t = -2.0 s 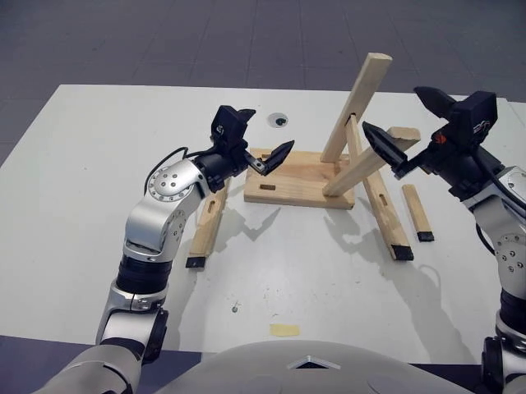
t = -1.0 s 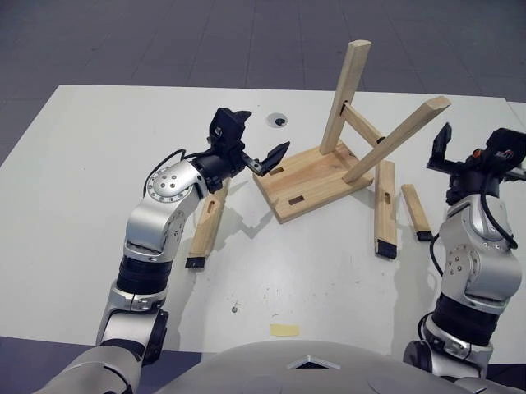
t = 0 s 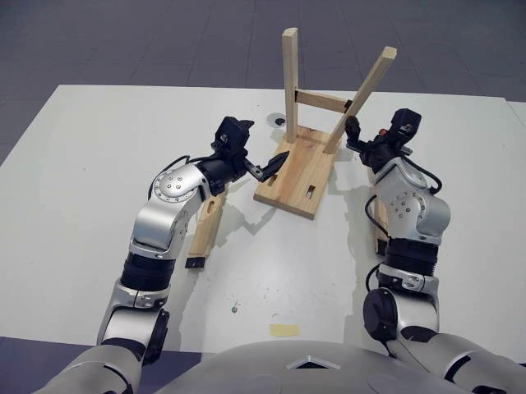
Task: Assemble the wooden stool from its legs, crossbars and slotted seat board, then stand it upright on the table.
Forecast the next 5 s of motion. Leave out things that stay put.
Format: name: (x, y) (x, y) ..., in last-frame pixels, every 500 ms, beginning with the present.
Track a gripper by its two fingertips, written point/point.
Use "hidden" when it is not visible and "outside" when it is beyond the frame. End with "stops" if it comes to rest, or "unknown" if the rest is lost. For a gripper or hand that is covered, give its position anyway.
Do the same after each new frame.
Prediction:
short wooden crossbar: hidden hidden (417, 213) (429, 186) (455, 118) (481, 51) (342, 42) (301, 53) (263, 60) (202, 108) (187, 182)
left gripper: (254, 122)/(289, 152) (234, 112)/(273, 138) (202, 99)/(247, 122) (203, 88)/(248, 107) (204, 57)/(253, 67) (206, 26)/(258, 26) (267, 26)/(322, 8) (275, 28)/(316, 16) (239, 30)/(267, 26) (181, 86)/(203, 82) (167, 167)/(182, 162)
right gripper: (350, 117)/(407, 120) (365, 153)/(416, 149) (416, 203)/(452, 200) (413, 191)/(438, 187) (439, 129)/(465, 126) (466, 68)/(493, 65) (339, 68)/(364, 53) (300, 79)/(322, 62) (301, 88)/(328, 68) (330, 96)/(375, 73) (356, 105)/(418, 87)

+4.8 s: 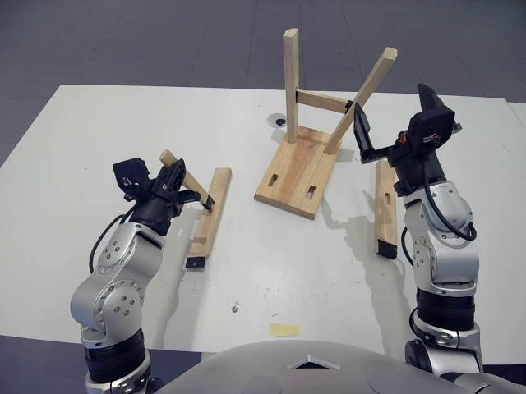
slotted wooden leg: (209, 218) (206, 217) (204, 212) (201, 210) (191, 211) (189, 211) (189, 211) (190, 211) (191, 208) stops
short wooden crossbar: (187, 181) (187, 184) (191, 181) (189, 183) (177, 184) (174, 183) (173, 182) (177, 183) (183, 179) stops
left gripper: (167, 166)/(182, 160) (167, 170)/(182, 164) (176, 169)/(192, 164) (175, 171)/(190, 166) (167, 147)/(195, 148) (119, 44)/(183, 55) (129, 79)/(185, 83) (149, 99)/(197, 102) (146, 96)/(192, 95) (146, 126)/(194, 124) (157, 182)/(208, 183)
right gripper: (357, 103)/(419, 84) (355, 108)/(417, 91) (353, 106)/(414, 89) (351, 104)/(413, 87) (348, 104)/(409, 86) (346, 104)/(407, 86) (343, 102)/(404, 83) (342, 100)/(403, 82) (338, 103)/(399, 86) (336, 111)/(395, 96) (335, 120)/(394, 107)

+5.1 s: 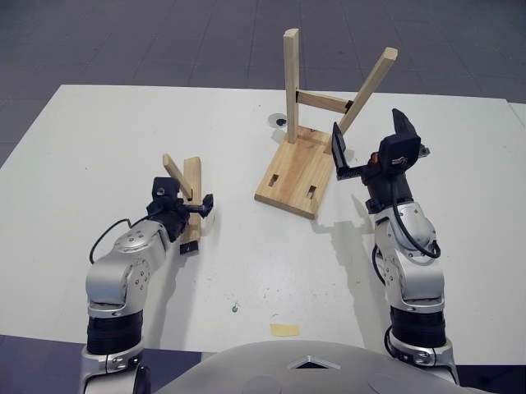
wooden stool seat with two legs and crossbar: (316, 135) (316, 135) (316, 135) (316, 135) (316, 135) (316, 135) (316, 135) (316, 135) (319, 138) (318, 140) (300, 135)
slotted wooden leg: (191, 205) (194, 205) (210, 170) (268, 114) (295, 127) (322, 141) (353, 154) (384, 168) (403, 151) (411, 139) (376, 142)
slotted wooden leg: hidden hidden hidden (385, 209) (385, 210) (385, 210) (385, 210) (385, 210) (401, 209) (414, 208) (414, 208)
short wooden crossbar: (178, 177) (184, 178) (193, 150) (236, 109) (260, 125) (286, 138) (324, 140) (362, 143) (367, 140) (365, 138) (338, 141)
left gripper: (159, 193)/(210, 195) (174, 203)/(205, 209) (191, 178)/(213, 188) (239, 130)/(258, 147) (260, 142)/(279, 161) (273, 150)/(293, 171) (253, 141)/(282, 169) (233, 131)/(270, 167) (236, 134)/(272, 169) (239, 136)/(274, 171) (242, 134)/(278, 169)
right gripper: (335, 122)/(394, 109) (339, 119)/(400, 107) (339, 110)/(390, 104) (332, 82)/(348, 92) (326, 96)/(341, 104) (330, 110)/(344, 118) (371, 126)/(381, 136) (412, 143)/(417, 154) (421, 123)/(434, 136) (421, 108)/(441, 122) (388, 112)/(407, 123)

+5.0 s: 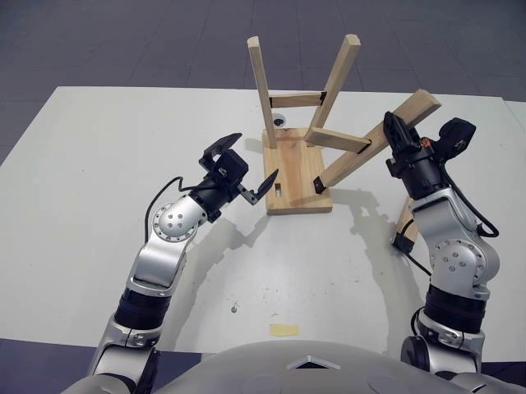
slotted wooden leg: (376, 142) (378, 141) (376, 141) (362, 151) stops
slotted wooden leg: (414, 208) (415, 209) (416, 209) (416, 209) (416, 209) (416, 209) (416, 208) (413, 204) (406, 199) (450, 12) (282, 39)
short wooden crossbar: (338, 141) (335, 144) (330, 146) (317, 162) (314, 161) stops
left gripper: (242, 134)/(278, 169) (242, 134)/(278, 170) (242, 135)/(279, 171) (245, 135)/(280, 172) (205, 112)/(247, 144) (186, 105)/(232, 133) (182, 108)/(227, 135) (188, 117)/(232, 144) (192, 121)/(235, 148) (172, 2)/(210, 0) (203, 0)/(246, 0)
right gripper: (388, 112)/(407, 123) (386, 112)/(407, 123) (380, 113)/(404, 123) (362, 128)/(385, 135) (348, 136)/(372, 144) (402, 150)/(449, 163) (410, 180)/(458, 192) (399, 204)/(420, 213) (396, 204)/(417, 210) (427, 3)/(477, 0) (284, 85)/(317, 56)

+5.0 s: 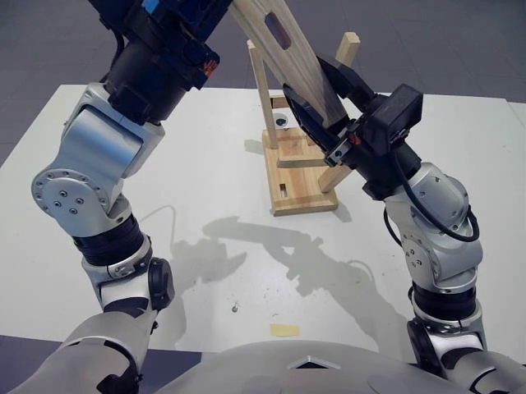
wooden stool seat with two legs and crossbar: (299, 135) (299, 135) (299, 136) (299, 136) (297, 139) (293, 140) (288, 140) (284, 140) (287, 141) stops
slotted wooden leg: (358, 152) (361, 150) (364, 149) (367, 148) (371, 142) (361, 147) (343, 157) (325, 167) (317, 171) (310, 174) (307, 173)
slotted wooden leg: (282, 39) (256, 61) (229, 82) (203, 103) (212, 119) (214, 125) (211, 125) (207, 124) (210, 134) (214, 142) (217, 143)
short wooden crossbar: (311, 161) (316, 161) (320, 160) (324, 160) (330, 160) (320, 163) (298, 167) (277, 172) (271, 169) (265, 167) (263, 166)
left gripper: (203, 0)/(246, 0) (200, 21)/(238, 23) (197, 43)/(230, 46) (194, 64)/(222, 69) (205, 82)/(232, 87) (209, 86)/(233, 93) (209, 83)/(228, 90) (209, 79)/(223, 87) (194, 88)/(214, 90) (184, 96)/(208, 94) (197, 99)/(217, 99)
right gripper: (284, 85)/(317, 56) (321, 70)/(365, 50) (358, 54)/(413, 44) (394, 39)/(461, 39) (404, 90)/(465, 78) (388, 121)/(436, 101) (355, 138)/(383, 113) (321, 156)/(331, 125) (312, 158)/(323, 132) (303, 159)/(316, 138) (299, 158)/(313, 137)

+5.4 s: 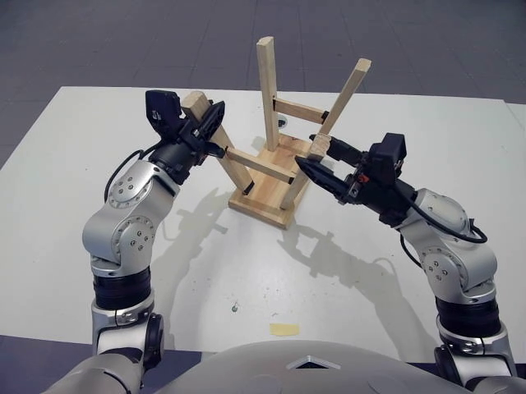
wooden stool seat with two legs and crossbar: (289, 140) (291, 139) (295, 139) (317, 150) (334, 159) (336, 160) (340, 162) (341, 164) (335, 161) (317, 149) (300, 137)
slotted wooden leg: (305, 172) (307, 171) (311, 171) (325, 189) (335, 202) (336, 202) (340, 205) (339, 208) (334, 203) (325, 186) (317, 169)
slotted wooden leg: (219, 144) (224, 144) (229, 143) (247, 148) (260, 153) (262, 154) (265, 154) (266, 156) (263, 156) (251, 149) (238, 142)
short wooden crossbar: (261, 166) (263, 165) (267, 163) (282, 173) (293, 181) (295, 182) (298, 184) (297, 188) (293, 185) (283, 174) (273, 163)
left gripper: (207, 101)/(224, 103) (213, 101)/(229, 104) (221, 100)/(236, 103) (246, 106)/(259, 111) (264, 111)/(276, 117) (265, 112)/(277, 119) (269, 115)/(283, 121) (272, 117)/(286, 123) (267, 116)/(279, 121) (249, 109)/(262, 113) (231, 102)/(245, 105)
right gripper: (296, 157)/(310, 136) (294, 153)/(312, 129) (326, 71)/(344, 55) (306, 96)/(325, 76) (280, 152)/(302, 127) (287, 165)/(311, 145) (284, 157)/(309, 137) (267, 161)/(288, 133) (276, 151)/(297, 126) (297, 101)/(319, 88) (319, 51)/(342, 50)

